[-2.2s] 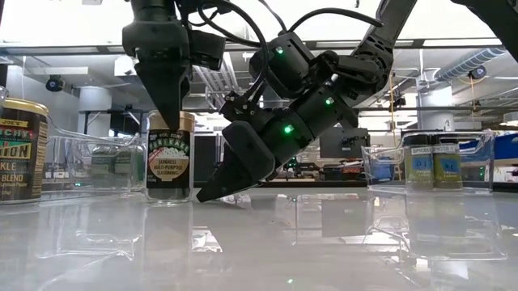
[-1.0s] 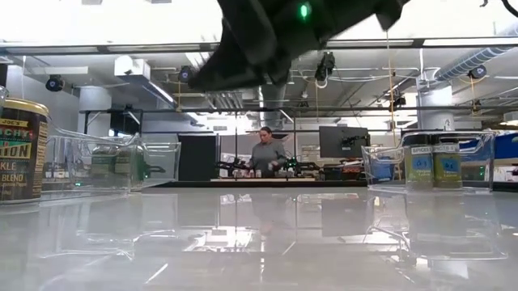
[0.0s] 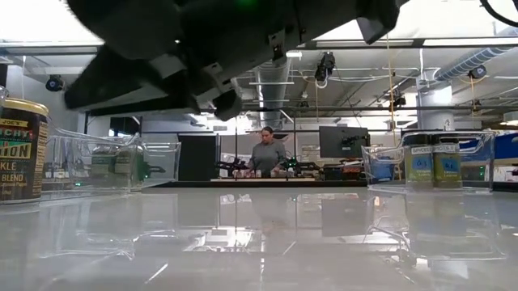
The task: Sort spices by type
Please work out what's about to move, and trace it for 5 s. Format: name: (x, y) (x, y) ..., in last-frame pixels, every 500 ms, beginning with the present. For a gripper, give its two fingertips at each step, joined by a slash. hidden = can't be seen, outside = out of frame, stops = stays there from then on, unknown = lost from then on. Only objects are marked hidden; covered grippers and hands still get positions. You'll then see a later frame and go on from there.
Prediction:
robot's right gripper: (82, 97)/(99, 102) (39, 72)/(66, 84) (37, 61)/(60, 73) (34, 59)/(63, 75) (34, 59)/(63, 75) (37, 60)/(63, 75) (32, 58)/(66, 77) (30, 57)/(68, 78) (30, 57)/(68, 78) (40, 46)/(88, 69) (70, 78)/(115, 87)

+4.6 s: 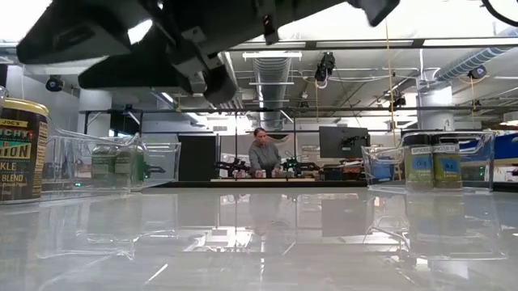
robot's right gripper: (41, 54)/(90, 77) (89, 61)/(130, 71) (359, 24)/(352, 61) outside outside outside stops

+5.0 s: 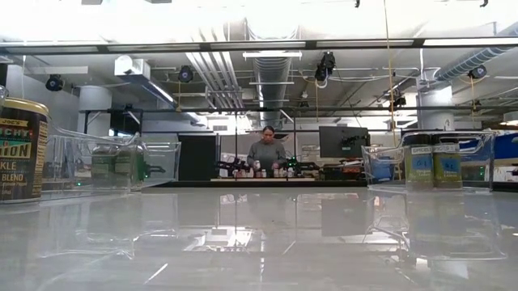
furikake seasoning jar with gold lid: hidden (489, 65) (384, 107) (401, 143) (386, 145) (386, 145) (382, 145) (372, 144) (345, 144) (317, 144) (308, 144)
robot's left gripper: outside outside outside outside outside outside outside (277, 68)/(317, 75) (299, 27)/(342, 22) (299, 26)/(338, 13) (310, 31)/(345, 13)
robot's right gripper: outside outside (381, 70)/(402, 91) (391, 106)/(417, 120) (349, 72)/(379, 98) (458, 10)/(435, 28) (442, 136)/(445, 122) (414, 160)/(423, 152) (394, 179)/(400, 174) (327, 204)/(345, 188) (329, 194)/(345, 181)

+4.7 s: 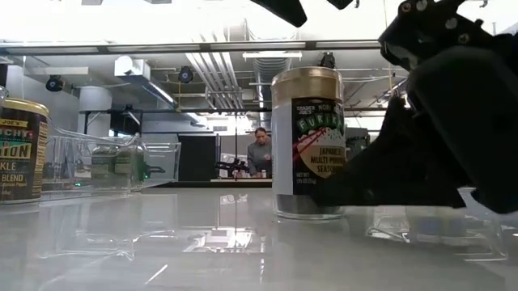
robot's left gripper: (302, 24)/(341, 9) (312, 43)/(351, 26) (312, 42)/(351, 13) (292, 81)/(333, 57) (296, 90)/(342, 65) (291, 103)/(336, 83) (286, 120)/(333, 101) (286, 141)/(332, 118) (283, 126)/(333, 101) (284, 128)/(336, 103) (285, 127)/(336, 103)
robot's right gripper: (316, 194)/(338, 181) (360, 191)/(367, 180) (411, 192)/(404, 181) (455, 210)/(433, 192) (468, 219)/(445, 202) (468, 220)/(446, 204) (468, 220)/(446, 204) (474, 224)/(450, 208) stops

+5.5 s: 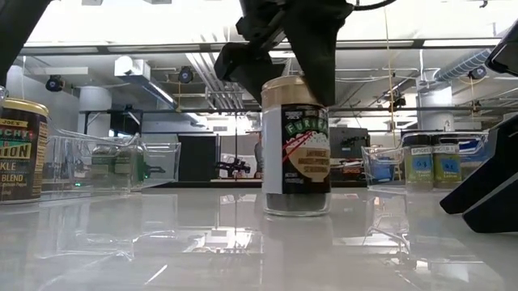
furikake seasoning jar with gold lid: (295, 146) (207, 28) hidden hidden hidden hidden hidden hidden hidden hidden hidden
robot's left gripper: (286, 126)/(321, 110) (226, 9)/outside outside outside outside outside outside outside outside outside outside
robot's right gripper: (471, 226)/(449, 209) (464, 225)/(445, 209) (427, 198)/(418, 193) (357, 171)/(380, 185) (342, 170)/(369, 185) (342, 171)/(370, 185) (342, 171)/(371, 188) (343, 172)/(373, 191) (339, 167)/(369, 191) (338, 177)/(366, 197) (330, 167)/(358, 192)

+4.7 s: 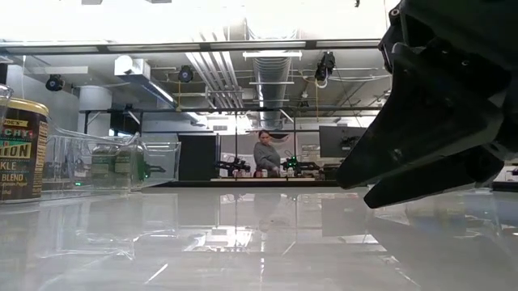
robot's left gripper: outside outside (89, 10)/outside (213, 86)/(193, 81) (181, 107)/(162, 96) (154, 75)/(148, 66) (149, 93)/(155, 88) (140, 87)/(132, 73) (131, 78)/(104, 58) (131, 83)/(105, 62) (132, 84)/(107, 63)
robot's right gripper: (340, 180)/(367, 199) (299, 124)/(327, 163) (247, 105)/(278, 125) (259, 174)/(284, 162) (278, 131)/(294, 122) (344, 125)/(348, 122) (384, 117)/(376, 121) (448, 38)/(406, 65) (448, 57)/(410, 82) (488, 28)/(426, 64) (466, 55)/(414, 71)

